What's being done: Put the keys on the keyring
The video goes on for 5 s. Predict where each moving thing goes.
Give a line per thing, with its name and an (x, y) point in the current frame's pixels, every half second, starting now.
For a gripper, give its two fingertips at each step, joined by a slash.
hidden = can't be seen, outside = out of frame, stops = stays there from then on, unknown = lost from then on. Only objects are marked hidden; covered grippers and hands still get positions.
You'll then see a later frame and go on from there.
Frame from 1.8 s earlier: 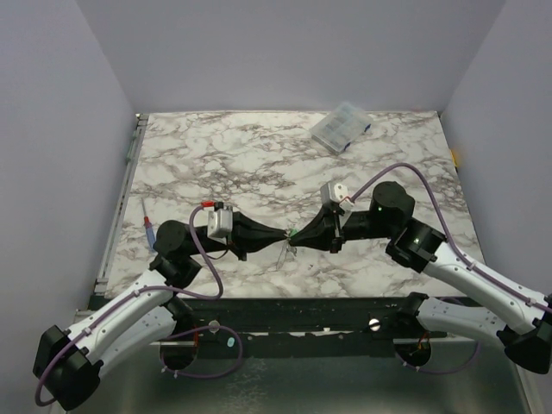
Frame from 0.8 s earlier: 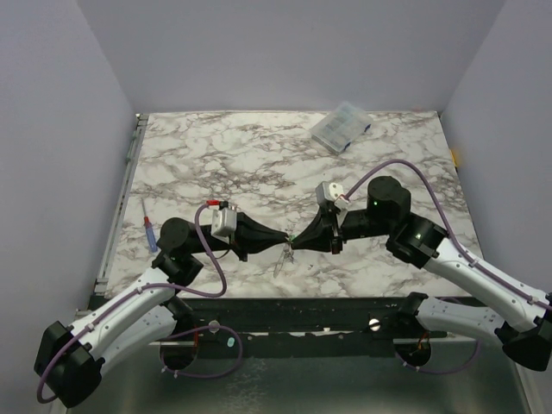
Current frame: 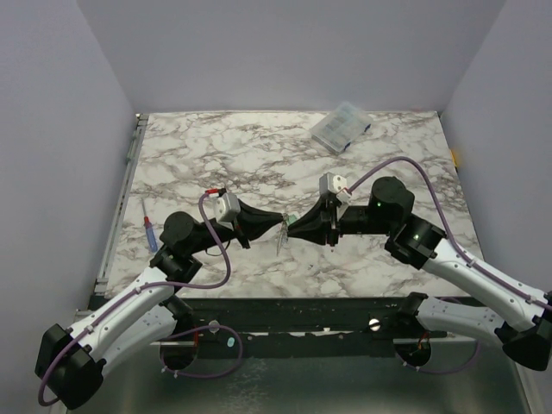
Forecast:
flat metal keyring holder: (281, 239) (285, 239) (288, 239) (284, 241) (281, 242) (288, 246) (295, 251) (298, 253) (297, 252) stops
key with green tag: (290, 220) (285, 224) (282, 227) (285, 231) (290, 235) (295, 237) (301, 238) (305, 240) hidden hidden hidden
key with blue tag: (285, 237) (281, 238) (277, 240) (283, 241) (291, 240) (290, 244) (291, 249) (294, 249) (289, 250) stops
robot's left gripper: (283, 216)/(283, 216) (282, 215)/(282, 215) (282, 217)/(282, 217) (282, 217)/(282, 217) (280, 213)/(283, 221) (280, 207)/(286, 223) (298, 220)/(300, 228) (303, 232)/(303, 232) (298, 234)/(298, 234) (293, 235)/(293, 235) (291, 235)/(291, 235)
robot's right gripper: (288, 233)/(288, 228) (288, 226)/(292, 211) (286, 223)/(289, 210) (286, 217)/(286, 217) (288, 217)/(288, 217) (293, 220)/(293, 220) (303, 230)/(303, 230) (303, 231)/(303, 231) (301, 233)/(303, 224) (306, 222)/(311, 211) (294, 244)/(298, 226)

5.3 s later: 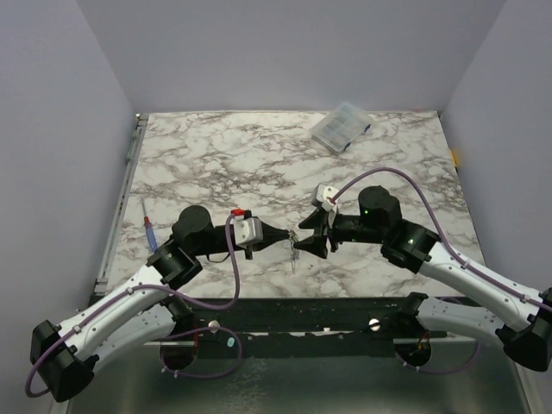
flat metal keyring holder: (293, 255) (291, 250) (291, 250) (292, 245) (292, 238) (282, 224) (255, 214) (248, 216) (258, 230) (265, 231) (268, 231)
key with green tag: hidden hidden hidden (292, 227) (292, 218) (292, 207) hidden hidden hidden hidden (306, 240)
key with blue tag: (295, 254) (284, 248) (280, 250) (276, 250) (276, 240) (272, 224) (261, 217) (254, 211) stops
robot's left gripper: (290, 235)/(290, 235) (287, 232)/(287, 232) (287, 231)/(287, 231) (286, 229)/(286, 229) (282, 218)/(286, 232) (261, 193)/(278, 223) (216, 174)/(245, 191) (200, 172)/(232, 184) stops
robot's right gripper: (294, 245)/(298, 226) (293, 244)/(298, 226) (290, 237)/(292, 228) (291, 231)/(291, 231) (295, 220)/(295, 219) (289, 208)/(289, 208) (251, 200)/(252, 199) (272, 230)/(272, 230) (292, 237)/(292, 237) (309, 239)/(309, 239) (309, 244)/(320, 235)

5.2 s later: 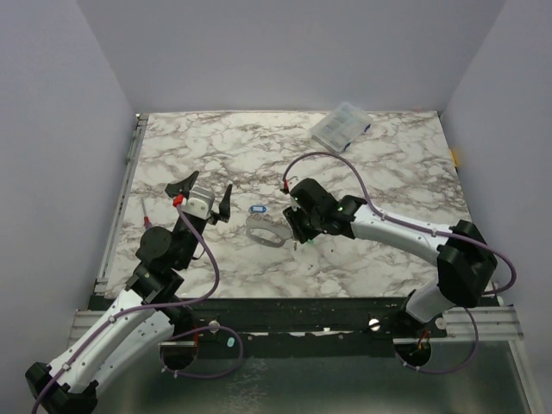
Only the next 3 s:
key with green tag: (306, 240) hidden hidden (305, 228) stops
robot's left gripper: (201, 171)/(232, 184) (201, 171)/(232, 184) (202, 171)/(233, 184) (203, 171)/(234, 184) (202, 171)/(236, 185) (198, 171)/(234, 183) (163, 179)/(198, 174)
robot's right gripper: (295, 235)/(304, 230) (283, 244)/(289, 241) (294, 238)/(300, 235) (305, 237)/(316, 233) (298, 195)/(326, 185) (335, 171)/(367, 164) (355, 170)/(387, 173)

